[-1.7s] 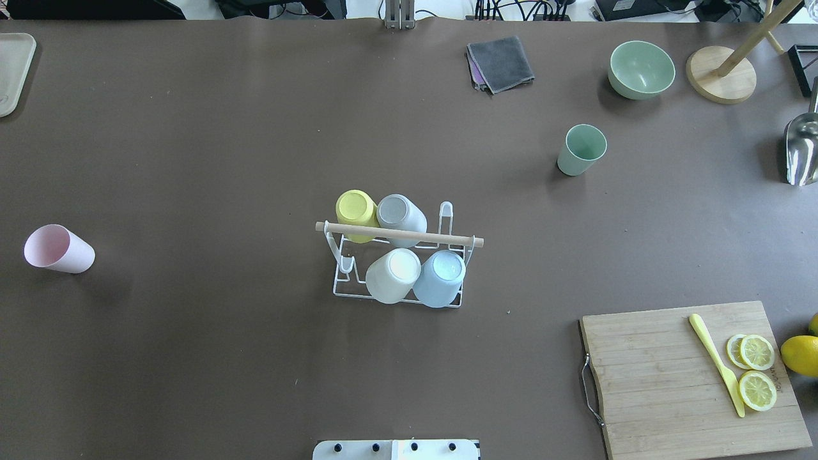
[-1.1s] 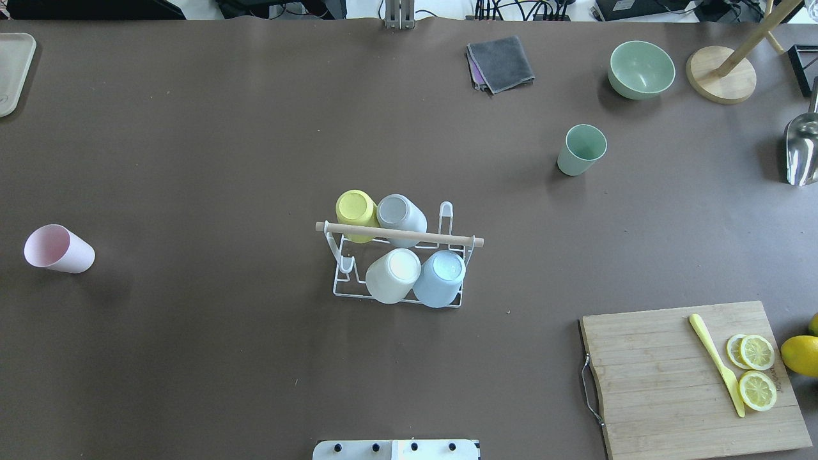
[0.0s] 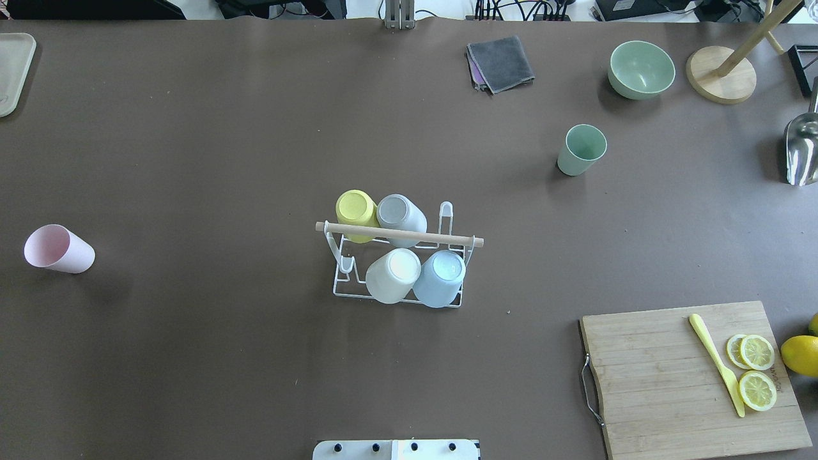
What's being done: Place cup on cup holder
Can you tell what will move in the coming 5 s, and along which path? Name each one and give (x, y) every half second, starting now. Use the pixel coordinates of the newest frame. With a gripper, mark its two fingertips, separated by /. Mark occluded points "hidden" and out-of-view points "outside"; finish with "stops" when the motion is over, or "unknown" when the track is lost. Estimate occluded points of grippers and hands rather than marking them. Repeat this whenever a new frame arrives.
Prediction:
robot's left gripper: outside outside outside outside outside outside outside outside outside (2, 173)/(49, 192) (33, 194)/(74, 221)
robot's right gripper: outside outside outside outside outside outside outside outside (716, 152)/(761, 137) (635, 114)/(680, 103) (591, 84)/(635, 75)

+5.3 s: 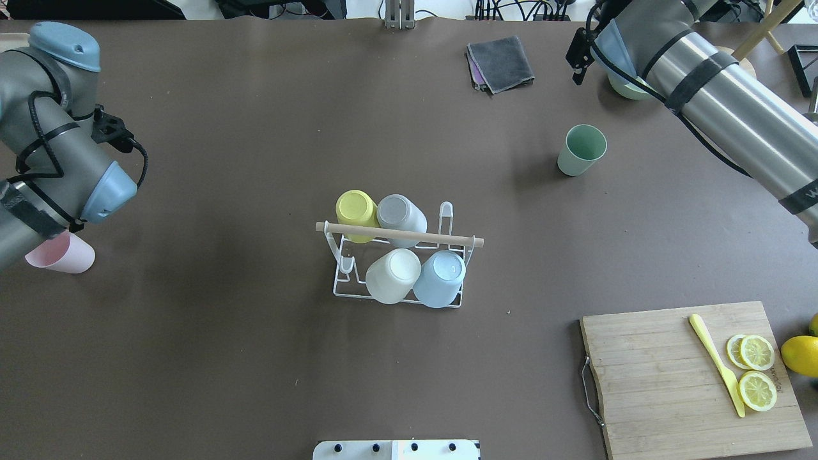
pink cup: (59, 249) (59, 249) (59, 249) (59, 249) (58, 250) (56, 252) hidden hidden (129, 228) (180, 209) (225, 222)
mint green cup: (582, 149) (582, 149) (582, 149) (582, 149) (582, 149) (581, 150) (581, 150) (581, 151) (582, 143) (583, 123) (563, 76)
robot's left gripper: (37, 200)/(74, 229) (48, 205)/(82, 236) (62, 214)/(87, 249) (59, 220)/(80, 257) (50, 233)/(69, 270) (42, 239)/(56, 272) (29, 228)/(43, 258) (57, 234)/(86, 260) (106, 225)/(140, 244) (170, 204)/(202, 224) (221, 215)/(255, 240)
robot's right gripper: (577, 84)/(620, 74) (552, 111)/(591, 99) (539, 142)/(579, 131) (546, 149)/(584, 136) (555, 147)/(593, 132) (557, 153)/(595, 138) (555, 160)/(593, 147) (553, 168)/(591, 157) (558, 170)/(586, 162) (558, 142)/(587, 135) (534, 89)/(563, 81)

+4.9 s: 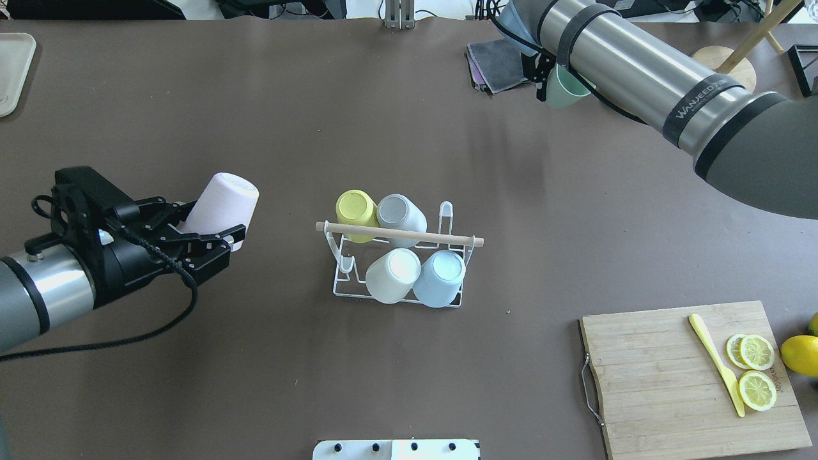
pink cup: (220, 212) (243, 254) (266, 264) (292, 260) (319, 247) (330, 235) (333, 233) (338, 234) (343, 242) (346, 257) (346, 261)
mint green cup: (570, 80) (539, 61) (534, 58) (525, 70) (497, 99) (449, 139) (429, 171) (422, 184) (425, 189) (436, 196) (441, 207)
robot's left gripper: (212, 208)/(245, 232) (234, 246)/(271, 269) (247, 262)/(286, 284) (280, 254)/(321, 274) (305, 237)/(347, 255) (314, 229)/(355, 246) (315, 225)/(355, 241) (323, 228)/(363, 243) (326, 230)/(365, 244) (315, 231)/(369, 252) (311, 219)/(368, 239)
robot's right gripper: (542, 101)/(571, 93) (507, 71)/(535, 63) (499, 66)/(526, 55) (483, 56)/(508, 40) (463, 94)/(484, 69) (409, 139)/(430, 110) (405, 176)/(425, 146) (389, 186)/(409, 157) (390, 189)/(410, 160) (405, 196)/(424, 167) (414, 203)/(431, 173)

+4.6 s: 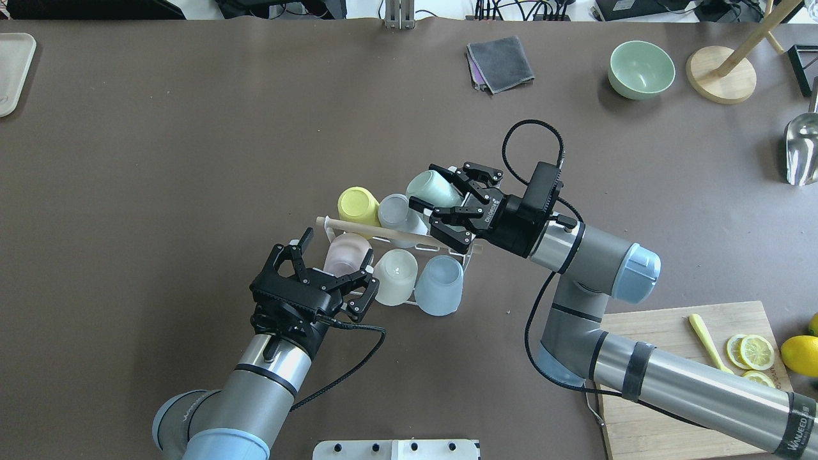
mint green cup: (438, 197) (442, 209) (446, 222) (449, 231) stops
robot's left gripper: (315, 231)/(370, 252) (306, 207)/(365, 227) (243, 114)/(299, 140) (102, 85)/(157, 98) outside/(15, 98) outside outside outside outside outside outside
robot's right gripper: (409, 198)/(427, 169) (414, 203)/(432, 174) (417, 206)/(434, 176) (414, 213)/(439, 170) (414, 188)/(442, 146) (424, 110)/(464, 74) (465, 111)/(510, 85) (563, 103)/(616, 84) (671, 137)/(729, 131) (748, 190)/(803, 196) outside

